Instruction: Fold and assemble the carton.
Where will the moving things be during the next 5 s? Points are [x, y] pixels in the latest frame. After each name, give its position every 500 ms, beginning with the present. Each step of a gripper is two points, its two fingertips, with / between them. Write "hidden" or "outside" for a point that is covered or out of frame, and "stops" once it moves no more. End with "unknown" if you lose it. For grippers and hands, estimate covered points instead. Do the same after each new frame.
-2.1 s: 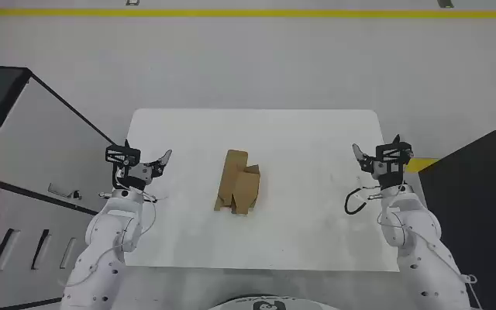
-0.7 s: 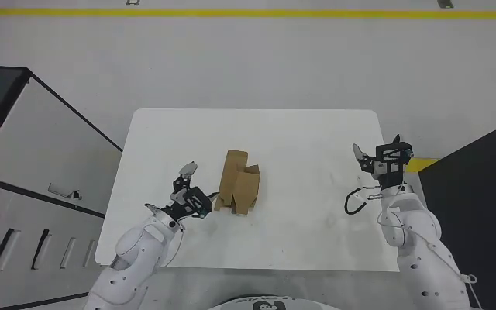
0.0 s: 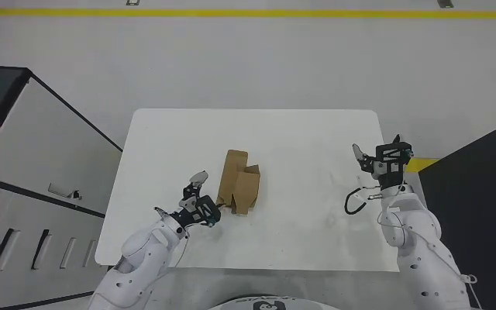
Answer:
brown cardboard carton: [239, 183] [239, 183] [238, 180] [238, 180] [238, 179] [239, 177] [239, 177] [241, 176] [243, 176] [245, 176] [252, 168]
robot's left gripper: [201, 170]/[225, 205] [210, 177]/[229, 211] [215, 178]/[235, 211] [211, 176]/[231, 209] [213, 175]/[232, 206] [222, 180]/[233, 198] [227, 180]/[236, 195] [230, 183]/[232, 187] [232, 177]/[232, 177] [235, 177]/[236, 177] [242, 170]/[243, 170]

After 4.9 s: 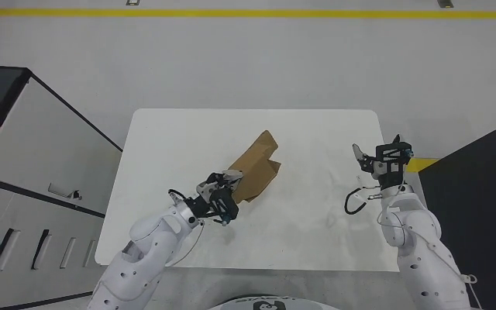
brown cardboard carton: [251, 170] [255, 159] [274, 163] [275, 158] [276, 153] [277, 149] [274, 142] [274, 142] [252, 124] [236, 110] [236, 109]
robot's left gripper: [241, 171]/[241, 171] [240, 163]/[240, 163] [248, 165]/[248, 166] [249, 157]/[249, 158] [243, 153]/[243, 153] [236, 147]/[236, 147] [223, 135]/[223, 135] [224, 134]/[224, 135] [219, 132]/[219, 132] [208, 125]/[207, 125] [211, 125]/[211, 125]

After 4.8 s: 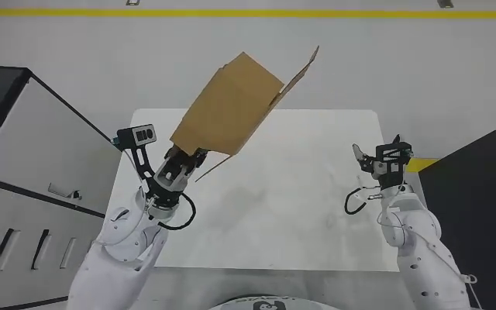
brown cardboard carton: [235, 108] [237, 111] [237, 117] [255, 139] [285, 173] [298, 183] [289, 176] [283, 170] [276, 170] stops
robot's left gripper: [208, 125]/[208, 125] [215, 132]/[215, 132] [214, 136]/[214, 136] [231, 154]/[231, 154] [243, 164]/[243, 164] [266, 164]/[266, 164] [263, 162]/[263, 162] [262, 154]/[262, 154] [260, 155]/[260, 156] [262, 159]/[262, 159] [258, 155]/[258, 155]
robot's right gripper: [349, 146]/[400, 139] [349, 146]/[400, 139] [349, 146]/[400, 139] [349, 146]/[400, 139] [349, 146]/[400, 139] [349, 146]/[400, 139] [348, 147]/[398, 139] [340, 154]/[376, 135] [345, 155]/[364, 137] [349, 152]/[349, 141] [364, 151]/[340, 147]

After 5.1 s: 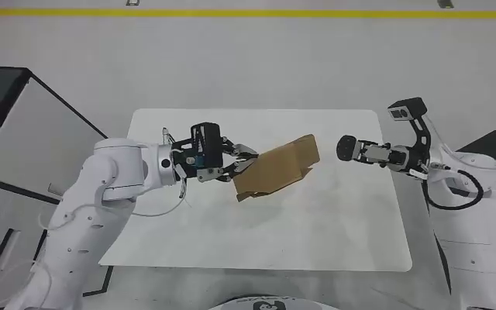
brown cardboard carton: [275, 168] [277, 171] [278, 171] [280, 171] [282, 173] [283, 176] [284, 177] [284, 179] [288, 175] [294, 168] [295, 163]
robot's left gripper: [259, 155]/[259, 156] [260, 158]/[260, 159] [263, 158]/[263, 158] [264, 153]/[264, 154] [266, 157]/[267, 158] [268, 161]/[268, 161] [269, 163]/[269, 164] [269, 163]/[270, 164] [254, 119]/[263, 184] [243, 112]/[258, 180] [253, 127]/[261, 160]
robot's right gripper: [365, 153]/[337, 148] [353, 154]/[318, 151] [340, 156]/[306, 157] [340, 163]/[304, 166] [323, 172]/[298, 172] [305, 178]/[294, 177] [298, 179]/[291, 179] [291, 179]/[291, 179] [302, 171]/[302, 171] [309, 166]/[309, 166] [312, 160]/[312, 160]

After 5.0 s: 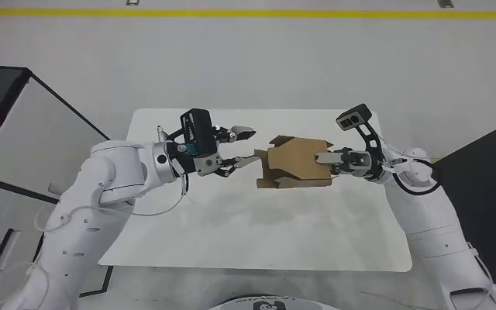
brown cardboard carton: [295, 163] [296, 158] [291, 161] [292, 161] [295, 168] [289, 177] [287, 180] [294, 171] [298, 164] [296, 162] [297, 156]
robot's left gripper: [253, 127]/[261, 160] [269, 151]/[269, 152] [276, 153]/[276, 154] [280, 155]/[280, 155] [273, 148]/[273, 149] [272, 148]/[272, 149] [273, 154]/[273, 155] [268, 147]/[268, 147] [275, 153]/[275, 153] [270, 147]/[270, 148] [278, 156]/[278, 157]
robot's right gripper: [312, 160]/[312, 160] [312, 158]/[312, 158] [305, 158]/[304, 158] [298, 162]/[297, 162] [309, 167]/[309, 167] [306, 181]/[305, 181] [299, 189]/[299, 189] [310, 169]/[310, 169] [313, 156]/[312, 156] [309, 158]/[309, 158] [307, 154]/[307, 154]

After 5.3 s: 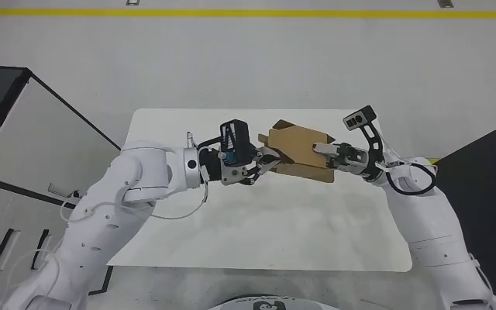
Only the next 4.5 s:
brown cardboard carton: [298, 152] [300, 147] [303, 147] [310, 150] [313, 155] [309, 155] [307, 159] [309, 157] [312, 153] [315, 151]
robot's left gripper: [281, 159]/[281, 160] [290, 168]/[290, 169] [295, 170]/[295, 171] [269, 141]/[269, 142] [279, 154]/[279, 155] [292, 160]/[292, 161] [293, 162]/[293, 163] [296, 164]/[296, 165] [291, 155]/[291, 156] [286, 153]/[286, 154]
robot's right gripper: [310, 149]/[310, 149] [311, 143]/[310, 143] [313, 143]/[313, 143] [325, 146]/[324, 147] [330, 154]/[329, 154] [319, 148]/[319, 148] [318, 153]/[317, 153] [315, 156]/[315, 156] [323, 151]/[322, 151] [329, 147]/[328, 148]

